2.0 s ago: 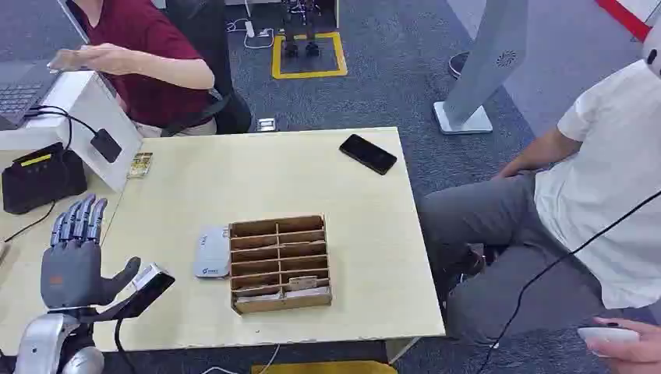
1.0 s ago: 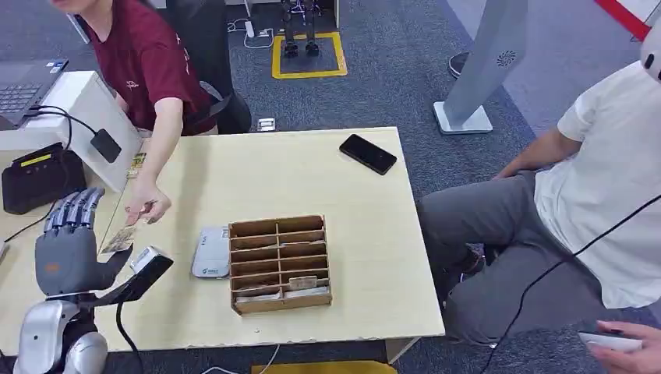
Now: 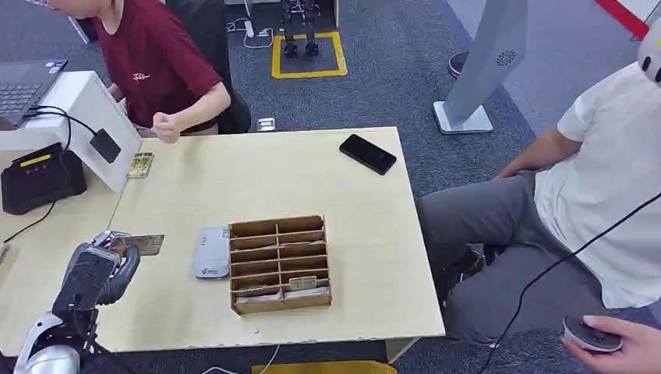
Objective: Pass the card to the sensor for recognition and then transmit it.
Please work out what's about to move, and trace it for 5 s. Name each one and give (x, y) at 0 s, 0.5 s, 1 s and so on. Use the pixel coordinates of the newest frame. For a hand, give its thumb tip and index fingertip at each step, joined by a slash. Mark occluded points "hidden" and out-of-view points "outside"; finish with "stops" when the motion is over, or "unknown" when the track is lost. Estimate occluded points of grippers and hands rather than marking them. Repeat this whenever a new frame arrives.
beige card: (143, 245) (151, 249) (158, 238) (167, 238) (177, 242) (186, 243) (194, 246) (199, 253) (197, 251) (200, 249) (202, 249)
white VR controller: (594, 336) (547, 318) (521, 316) (508, 310) (497, 302) (490, 296) (483, 293) (474, 284) (465, 278) (458, 275) (453, 271)
left robot hand: (132, 246)/(124, 237) (143, 249)/(134, 243) (150, 238)/(141, 235) (161, 238)/(151, 235) (172, 242)/(162, 239) (181, 243)/(172, 239) (190, 247)/(181, 243) (195, 254)/(186, 249) (193, 252)/(184, 247) (197, 250)/(188, 246) (198, 250)/(189, 244)
left hand of person in maroon shirt: (156, 119)/(155, 128) (124, 94)/(117, 100) (124, 83)/(111, 94) (124, 84)/(113, 95) (123, 88)/(115, 97) (126, 84)/(114, 93) (127, 82)/(114, 88) (126, 85)/(113, 92) (127, 92)/(114, 98) stops
right hand of person in maroon shirt: outside (111, 83)/(105, 85) (125, 78)/(110, 81) (123, 78)/(111, 82) (118, 81)/(111, 85) (123, 78)/(112, 81) (123, 74)/(112, 79) (126, 75)/(112, 80) (125, 79)/(109, 83) (119, 80)/(107, 84) (117, 80)/(107, 84)
left hand of person in white shirt: (585, 319)/(563, 339) (536, 304)/(519, 323) (512, 304)/(498, 323) (499, 298)/(486, 316) (487, 290)/(475, 307) (481, 285)/(469, 301) (475, 283)/(465, 299) (466, 274)/(456, 289) (456, 268)/(450, 286) (449, 264)/(442, 281) (445, 261)/(438, 278)

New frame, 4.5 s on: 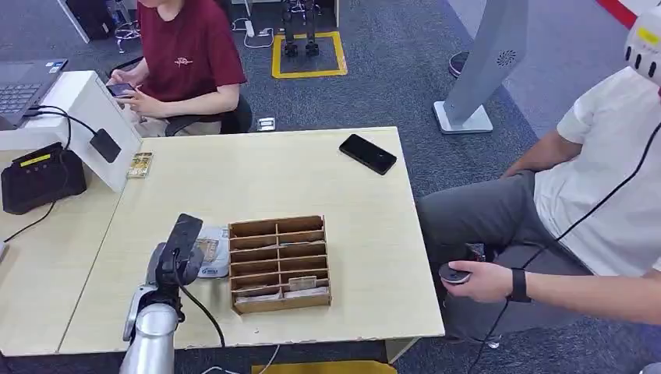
beige card: (200, 249) (202, 249) (204, 249) (205, 249) (205, 250) (206, 250) (184, 168) (62, 40) (86, 58) (116, 74) (136, 81)
wooden slotted organizer: (279, 263) (279, 263) (279, 263) (279, 263) (279, 263) (279, 263) (288, 265) (293, 266) stops
white VR controller: (458, 275) (453, 271) (449, 268) (445, 266) (467, 239) (521, 174) (547, 135) (479, 172) (436, 185) (426, 181) (427, 181)
left robot hand: (197, 250)/(188, 246) (198, 250)/(189, 244) (199, 250)/(190, 243) (199, 250)/(191, 242) (200, 250)/(192, 240) (203, 248)/(196, 238) (177, 170)/(166, 161) (63, 51)/(48, 37) (87, 65)/(71, 44) (116, 81)/(105, 59) (134, 87)/(126, 66)
left hand of person in maroon shirt: (126, 92)/(115, 99) (124, 92)/(114, 99) (123, 92)/(113, 98) (123, 91)/(114, 98) (123, 91)/(113, 97) (122, 91)/(113, 97) (124, 88)/(114, 96) (125, 87)/(111, 95) (122, 88)/(111, 96) (154, 82)/(154, 99) (155, 82)/(152, 92)
right hand of person in maroon shirt: (119, 80)/(107, 84) (117, 80)/(107, 84) (116, 80)/(107, 84) (116, 81)/(106, 85) (116, 80)/(107, 84) (118, 80)/(107, 84) (119, 80)/(107, 84) (118, 79)/(107, 84) (119, 79)/(108, 84) (130, 105)/(123, 110) outside
left hand of person in white shirt: (449, 264)/(442, 281) (445, 261)/(438, 278) (441, 257)/(435, 275) (438, 253)/(433, 273) (463, 226)/(450, 243) (527, 157)/(492, 170) (551, 114)/(513, 130) (488, 158)/(457, 169) (449, 172)/(420, 183) (438, 168)/(409, 179) (437, 171)/(407, 180)

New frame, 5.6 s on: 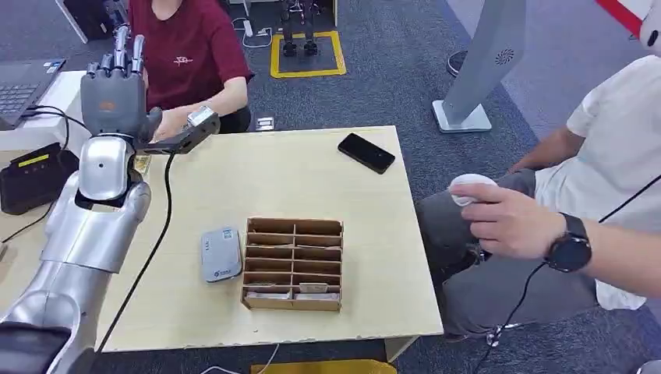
white VR controller: (473, 191) (627, 207) (641, 198) (584, 207) (576, 213) (575, 215) (601, 197) (605, 198) (605, 204) (599, 207) (585, 209)
dark smartphone: hidden (117, 96) (120, 76) (122, 74) (121, 73) (121, 73) (121, 75) stops
left robot hand: (157, 111)/(139, 37) (137, 170)/(146, 106) (114, 310)/(125, 229) (190, 306)/(202, 239) (215, 309)/(235, 248) (233, 313)/(258, 256) (221, 317)/(248, 262) (219, 311)/(242, 251) (201, 319)/(225, 255) (187, 334)/(216, 269) (191, 343)/(222, 277)
left hand of person in maroon shirt: (151, 132)/(146, 145) (139, 132)/(138, 142) (126, 68)/(106, 83) (133, 68)/(121, 76) (134, 69)/(122, 78) (135, 70)/(123, 79) (134, 72)/(123, 82) stops
right hand of person in maroon shirt: outside (108, 83)/(103, 92) (118, 65)/(112, 73) (125, 63)/(117, 70) (126, 63)/(116, 70) (126, 63)/(115, 69) (126, 65)/(115, 71) (125, 66)/(115, 73) stops
left hand of person in white shirt: (483, 184)/(451, 189) (630, 200)/(596, 205) (640, 193)/(610, 193) (586, 195)/(557, 195) (579, 204)/(550, 206) (578, 207)/(550, 210) (603, 189)/(576, 190) (608, 189)/(580, 190) (609, 198)/(581, 200) (603, 201)/(575, 203) (589, 202)/(562, 204)

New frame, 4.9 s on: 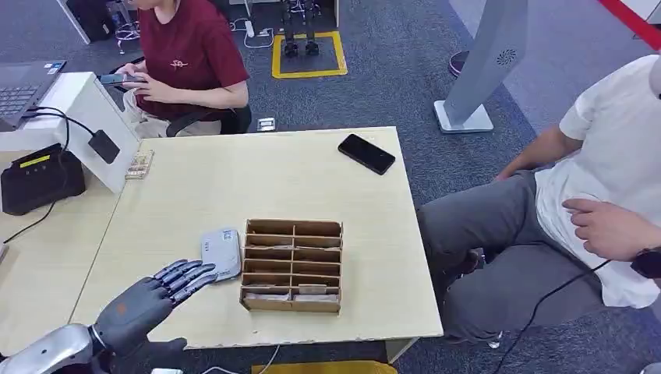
golden yellow card: (260, 287) (260, 287) (260, 287) (260, 287) (260, 287) (259, 288) (255, 293) (252, 298) (241, 297) (188, 243) (62, 91)
wooden slotted organizer: (293, 266) (293, 266) (293, 266) (293, 266) (293, 266) (293, 266) (290, 269) (288, 272) (283, 279) (278, 285) (278, 285)
white VR controller: (587, 209) (580, 209) (562, 216) (561, 216) (560, 215) (560, 215) (562, 215) (564, 215) (570, 215) hidden (542, 257)
dark smartphone: (119, 79) (119, 80) (119, 79) (119, 79) (119, 79) (119, 80) (121, 83) (122, 86) (123, 87) (123, 91) (126, 112)
left robot hand: (186, 342)/(218, 276) (213, 345)/(238, 281) (231, 323)/(249, 261) (240, 323)/(257, 260) (241, 325)/(259, 262) (243, 324)/(259, 266) (243, 316)/(253, 276) (243, 308)/(246, 286) (235, 300)/(238, 288) (173, 240)/(176, 225) (34, 87)/(37, 67)
left hand of person in maroon shirt: (133, 74)/(122, 84) (131, 76)/(122, 86) (131, 75)/(122, 84) (133, 75)/(122, 85) (132, 76)/(121, 85) (131, 77)/(121, 85) (132, 80)/(121, 89) (133, 83)/(122, 93) (133, 84)/(122, 94) (139, 87)/(129, 98) (163, 106)/(161, 117)
right hand of person in maroon shirt: (127, 70)/(115, 74) (126, 69)/(116, 74) (124, 70)/(115, 75) (125, 70)/(115, 75) (124, 71)/(115, 76) (124, 72)/(115, 77) (125, 73)/(116, 79) (127, 75)/(116, 81) (127, 75)/(117, 82) (129, 81)/(118, 86) (133, 110)/(117, 107)
left hand of person in white shirt: (591, 201)/(563, 204) (584, 202)/(557, 204) (566, 210)/(539, 212) (565, 211)/(538, 214) (565, 210)/(539, 213) (566, 210)/(540, 212) (568, 210)/(543, 212) (571, 211)/(546, 213) (576, 211)/(550, 213) outside (548, 241)/(518, 267)

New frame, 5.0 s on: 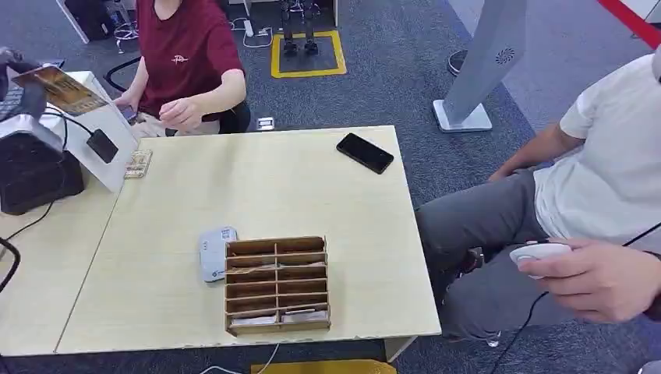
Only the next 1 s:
golden yellow card: (62, 91) (92, 114) (118, 124)
white VR controller: (542, 257) (511, 268) (525, 279)
left robot hand: (34, 87)/(37, 67) (88, 117)/(80, 97) (116, 131)/(111, 108)
left hand of person in maroon shirt: (163, 106)/(161, 117) (112, 69)/(136, 102) (134, 120)/(129, 130)
right hand of person in maroon shirt: (133, 110)/(117, 107) (124, 111)/(114, 107) (116, 103)/(108, 105)
left hand of person in white shirt: (548, 241)/(518, 267) (514, 251)/(489, 276) (525, 261)/(499, 288)

